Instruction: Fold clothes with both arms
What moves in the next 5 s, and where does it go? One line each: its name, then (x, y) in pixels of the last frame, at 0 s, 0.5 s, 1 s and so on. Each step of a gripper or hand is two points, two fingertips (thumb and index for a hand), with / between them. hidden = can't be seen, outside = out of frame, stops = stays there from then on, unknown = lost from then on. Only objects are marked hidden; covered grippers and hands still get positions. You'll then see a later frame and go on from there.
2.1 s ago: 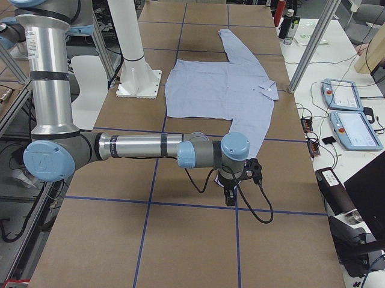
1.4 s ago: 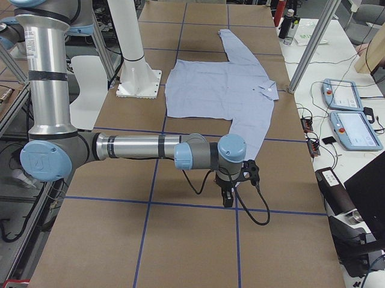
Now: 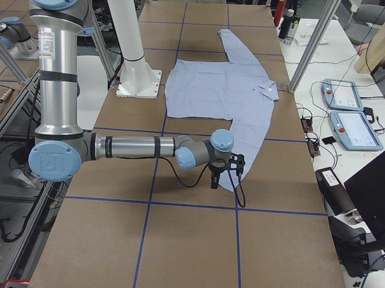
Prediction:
robot's right gripper: (216, 168)/(214, 186) (220, 170)/(213, 186) (224, 171)/(218, 186) (223, 171)/(216, 185) (222, 173)/(216, 187) (225, 172)/(218, 185) (224, 172)/(218, 185) (223, 173)/(218, 183) (222, 175)/(220, 178) (225, 165)/(224, 166) (232, 131)/(232, 132)

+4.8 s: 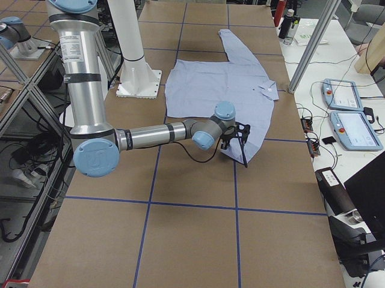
light blue shirt: (226, 95) (224, 91) (223, 88) stops
robot's left gripper: outside outside outside outside outside outside outside outside (228, 3)/(223, 8) (230, 16)/(229, 20) (228, 22)/(227, 26)
robot's right gripper: (228, 144)/(228, 145) (237, 100)/(237, 101) (238, 79)/(237, 79) (242, 68)/(242, 69) (242, 64)/(242, 65) (242, 63)/(241, 65) (244, 56)/(242, 64) (245, 57)/(241, 67) (239, 72)/(233, 82) (232, 88)/(226, 99) (230, 93)/(224, 104)

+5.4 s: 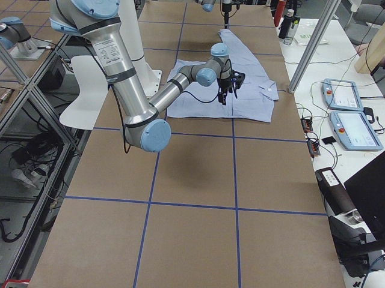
robot's left gripper: (226, 25)/(226, 29) (224, 28)/(224, 32) (223, 30)/(223, 33) (222, 32)/(223, 34) (224, 33)/(224, 33) (232, 35)/(232, 35) (236, 47)/(236, 47) (237, 60)/(237, 60) (235, 71)/(235, 71) (232, 76)/(232, 76) (233, 80)/(234, 80)
robot's right gripper: (231, 93)/(225, 105) (231, 93)/(225, 104) (230, 93)/(225, 104) (230, 91)/(225, 103) (230, 90)/(224, 101) (234, 91)/(229, 102) (237, 103)/(234, 115) (238, 109)/(234, 121) stops

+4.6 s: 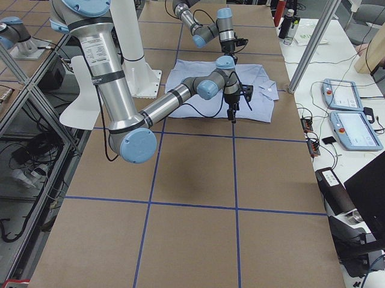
green-handled reacher tool: hidden (13, 278) hidden hidden hidden hidden hidden hidden (33, 203) (37, 196) (41, 189)
hand on the left: outside outside outside outside outside outside outside outside (19, 177)/(15, 183) (23, 164)/(25, 169) (27, 151)/(36, 155)
hand on the right: outside outside outside outside outside outside (42, 214)/(35, 221) (54, 198)/(48, 204) (68, 176)/(63, 181) (65, 163)/(65, 168) (61, 151)/(66, 155)
robot's left gripper: (231, 76)/(231, 76) (233, 81)/(235, 81) (230, 80)/(238, 80) (224, 71)/(231, 69) (220, 58)/(225, 56) (220, 51)/(222, 50) (223, 48)/(225, 46) stops
robot's right gripper: (237, 111)/(234, 123) (237, 112)/(234, 124) (233, 109)/(229, 121) (214, 98)/(208, 109) (196, 96)/(188, 107) (184, 99)/(175, 108) (177, 103)/(168, 113) (177, 106)/(167, 115) (176, 108)/(167, 117) (175, 110)/(166, 118) (173, 115)/(168, 119)

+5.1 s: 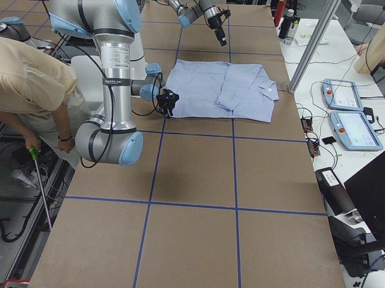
green-handled reacher tool: (42, 188) (50, 189) (58, 189) (61, 179) (63, 168) (66, 161) (69, 161) (73, 161) (76, 159) (78, 157) hidden
hand on the left: (28, 148)/(38, 152) (45, 150)/(53, 154) (61, 152)/(67, 156) (63, 142)/(69, 146) (64, 132)/(71, 135) (65, 125)/(72, 128) (66, 126)/(73, 129) (68, 127)/(75, 129) (70, 128)/(77, 129) (72, 128)/(79, 129) (71, 121)/(73, 121)
hand on the right: (61, 148)/(67, 152) outside outside outside outside (58, 88)/(54, 91) (58, 88)/(54, 91) (59, 88)/(55, 91) (60, 94)/(57, 98) (61, 102)/(60, 107) (59, 98)/(58, 103)
robot's left gripper: (224, 47)/(226, 46) (224, 47)/(226, 46) (214, 43)/(216, 43) (188, 53)/(190, 56) (179, 57)/(182, 61) stops

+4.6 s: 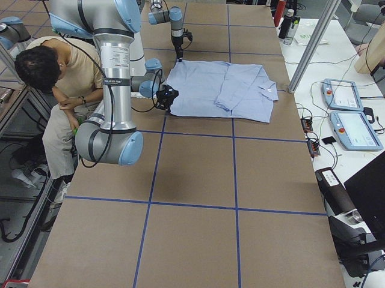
light blue shirt: (221, 90) (221, 90) (221, 90) (220, 89) (220, 88) (221, 86) (228, 88) (234, 89) (238, 90) (240, 90) (241, 90)
green-handled reacher tool: (79, 157) hidden hidden hidden hidden hidden (81, 147) stops
hand on the left: (73, 128)/(79, 129) (71, 120)/(72, 120) (69, 112)/(66, 111) (69, 109)/(63, 107) (69, 109)/(66, 108) (65, 107)/(70, 111) (65, 104)/(70, 109) (65, 99)/(70, 104) (65, 97)/(70, 103) stops
hand on the right: (61, 103)/(60, 109) (59, 97)/(57, 102) (58, 92)/(54, 96) (58, 91)/(55, 95) (60, 95)/(57, 100) (61, 98)/(58, 103) (62, 92)/(59, 98) (61, 85)/(58, 89) (62, 84)/(58, 88) stops
robot's left gripper: (179, 60)/(181, 63) (178, 59)/(180, 62) (178, 61)/(178, 61) (177, 59)/(177, 59) (174, 54)/(174, 54) (175, 50)/(175, 50) (192, 47)/(192, 47) (212, 44)/(212, 44) (223, 46)/(223, 46) (233, 49)/(233, 49) (244, 56)/(244, 56)
robot's right gripper: (169, 112)/(169, 112) (169, 112)/(169, 112) (169, 112)/(169, 113) (170, 112)/(169, 112) (169, 107)/(169, 107) (175, 96)/(175, 96) (196, 91)/(195, 91) (214, 95)/(213, 95) (231, 95)/(231, 95) (245, 101)/(245, 101) (251, 108)/(251, 108)

